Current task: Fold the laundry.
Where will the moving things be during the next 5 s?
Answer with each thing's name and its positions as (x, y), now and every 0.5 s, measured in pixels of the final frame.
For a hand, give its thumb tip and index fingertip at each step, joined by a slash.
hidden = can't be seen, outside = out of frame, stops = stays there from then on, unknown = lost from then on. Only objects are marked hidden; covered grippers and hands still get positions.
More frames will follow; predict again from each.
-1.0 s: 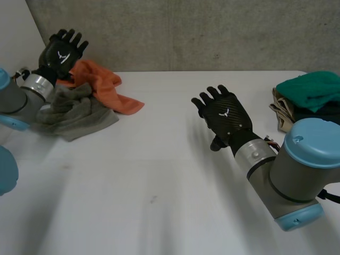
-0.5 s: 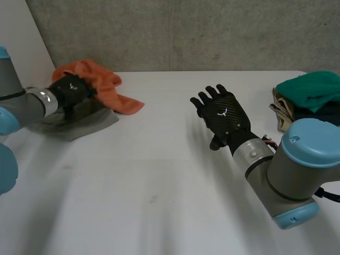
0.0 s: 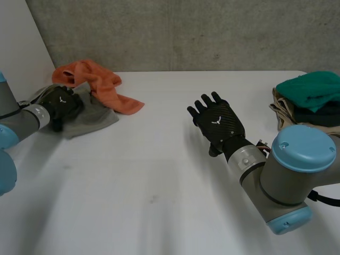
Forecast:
gray towel: (73, 110) (68, 99) (108, 123) (148, 148) (156, 155) (188, 146) (196, 149) (196, 153) stops
left robot hand: (58, 129)/(80, 109) (66, 83)/(81, 68) (77, 99)/(93, 69) (89, 114)/(104, 69) (107, 153)/(115, 136) (168, 161)/(184, 121) (143, 168)/(161, 129) (109, 163)/(123, 135) (97, 134)/(104, 119) (102, 148)/(114, 121) (116, 170)/(129, 141)
right robot hand: (212, 154)/(189, 108) (216, 151)/(193, 105) (220, 149)/(200, 102) (224, 148)/(206, 99) (178, 166)/(171, 145) (228, 124)/(222, 112) (236, 165)/(226, 130) (239, 189)/(227, 141) (260, 153)/(250, 114) (228, 204)/(217, 161) (222, 208)/(215, 181)

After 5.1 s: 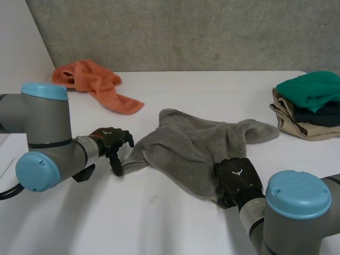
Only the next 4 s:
gray towel: (195, 153) (181, 148) (167, 144) (160, 143) (159, 144) (144, 61) (148, 45) (164, 98) (176, 141)
left robot hand: (120, 174)/(132, 146) (96, 143)/(105, 123) (72, 112)/(77, 100) (62, 105)/(66, 97) (61, 114)/(65, 108) outside outside outside (71, 123)/(80, 110)
right robot hand: (223, 205)/(217, 183) (244, 171)/(237, 153) (265, 136)/(256, 123) (255, 127)/(245, 116) (224, 135)/(214, 125) (249, 57)/(246, 42) (270, 52)/(268, 35) (277, 97)/(272, 81) (282, 133)/(275, 118)

